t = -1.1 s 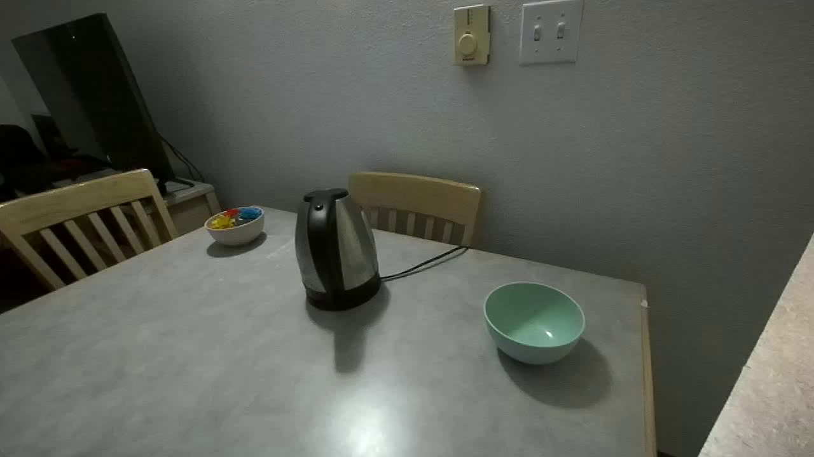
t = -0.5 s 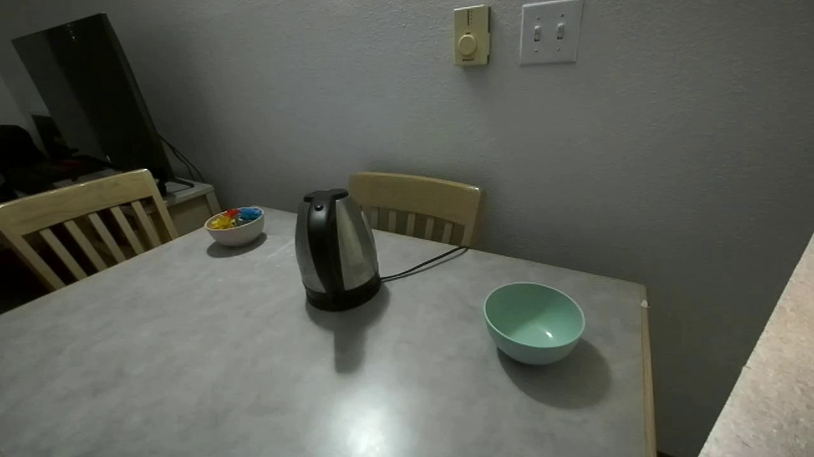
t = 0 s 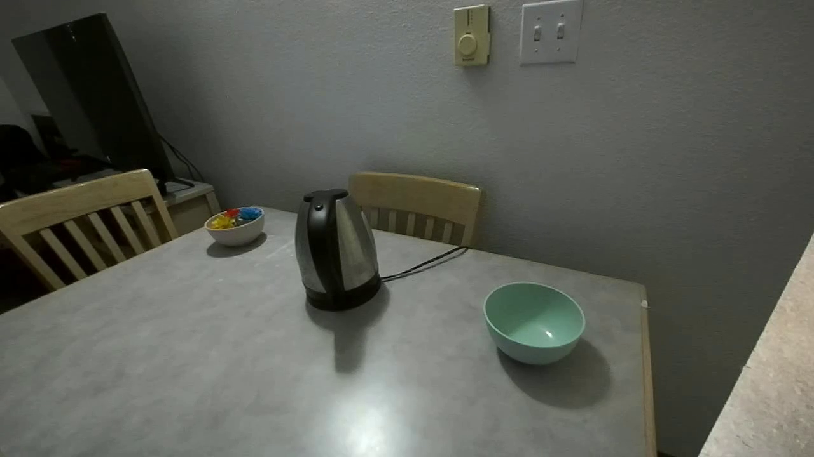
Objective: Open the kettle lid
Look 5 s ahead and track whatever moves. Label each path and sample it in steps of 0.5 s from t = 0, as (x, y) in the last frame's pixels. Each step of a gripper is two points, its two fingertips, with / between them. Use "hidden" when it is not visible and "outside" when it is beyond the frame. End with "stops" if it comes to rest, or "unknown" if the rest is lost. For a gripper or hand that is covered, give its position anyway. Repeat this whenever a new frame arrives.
gripper: outside outside outside outside outside outside outside outside (102, 67)/(45, 94) (167, 68)/(103, 89) (225, 101)/(175, 107)

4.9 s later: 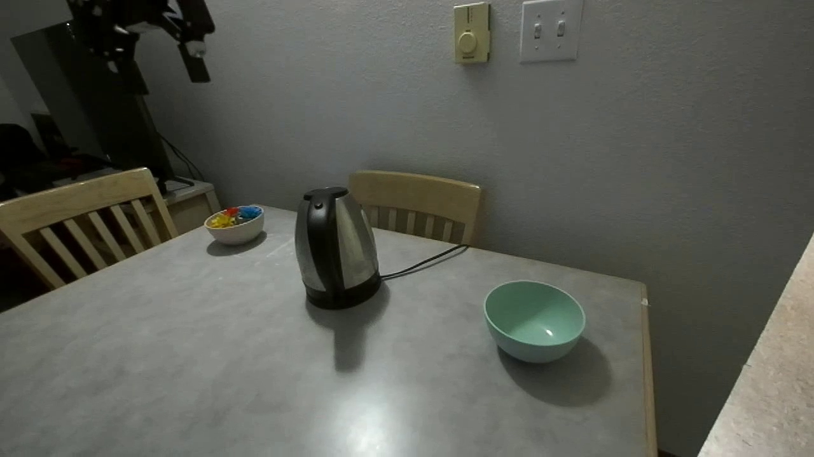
black kettle lid: (326, 194) (326, 194) (326, 194) (326, 194) (326, 194) (326, 194) (326, 194) (326, 194) (322, 187) (319, 178) (319, 176)
gripper: (204, 83)/(145, 96) (272, 131)/(247, 131) (294, 164)/(293, 164) (313, 180)/(313, 180) (314, 196)/(314, 196) (309, 213)/(309, 212) (310, 202)/(309, 202) (323, 186)/(323, 186) (314, 211)/(314, 210) (313, 209)/(312, 209) (307, 167)/(307, 167)

